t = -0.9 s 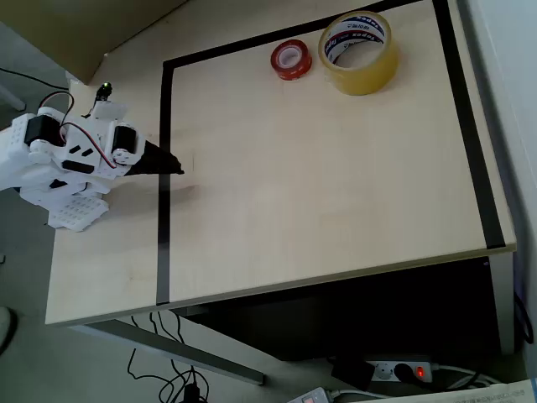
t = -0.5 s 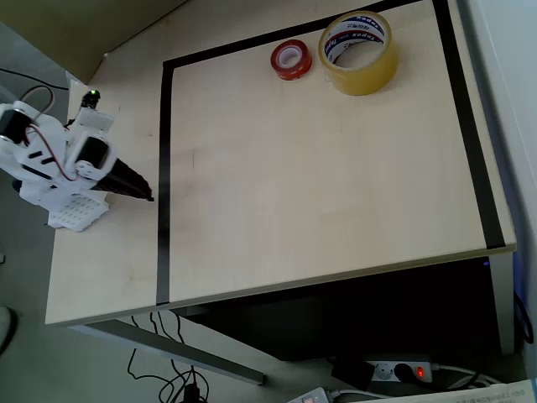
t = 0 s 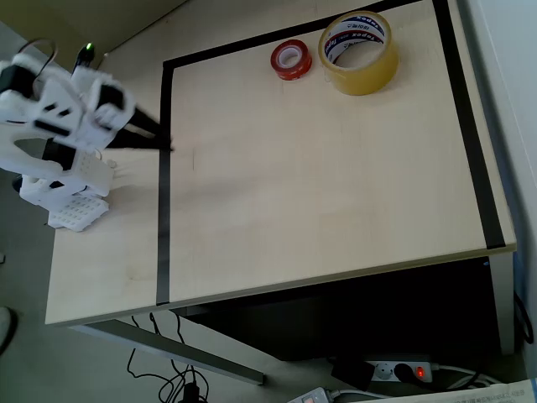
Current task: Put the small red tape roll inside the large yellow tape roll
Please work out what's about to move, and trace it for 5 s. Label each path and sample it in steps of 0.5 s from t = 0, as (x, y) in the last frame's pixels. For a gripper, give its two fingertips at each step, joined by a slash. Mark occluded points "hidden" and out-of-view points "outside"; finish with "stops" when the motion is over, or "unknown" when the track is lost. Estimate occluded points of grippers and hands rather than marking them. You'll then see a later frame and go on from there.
small red tape roll: (291, 60) (291, 60) (291, 60) (291, 60) (291, 60) (291, 60) (291, 60) (291, 60) (282, 69) (296, 82) (307, 42)
gripper: (172, 146)/(172, 146) (229, 99)/(229, 99) (255, 82)/(276, 50) (262, 69)/(281, 35) (265, 71)/(284, 39) (261, 70)/(280, 39) (266, 62)/(284, 30) (269, 84)/(290, 57) (273, 85)/(278, 80) (285, 98)/(290, 92) (301, 42)/(304, 35)

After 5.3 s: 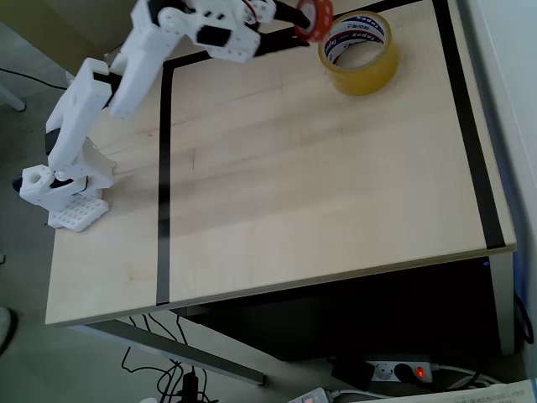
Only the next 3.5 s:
small red tape roll: (314, 18) (336, 34) (359, 51) (363, 55) stops
gripper: (309, 38)/(312, 31) (326, 48)/(331, 36) (316, 69)/(322, 59) (247, 104)/(247, 104) (205, 145)/(205, 145) (177, 154)/(177, 154) (177, 164)/(177, 163) (176, 170)/(176, 170)

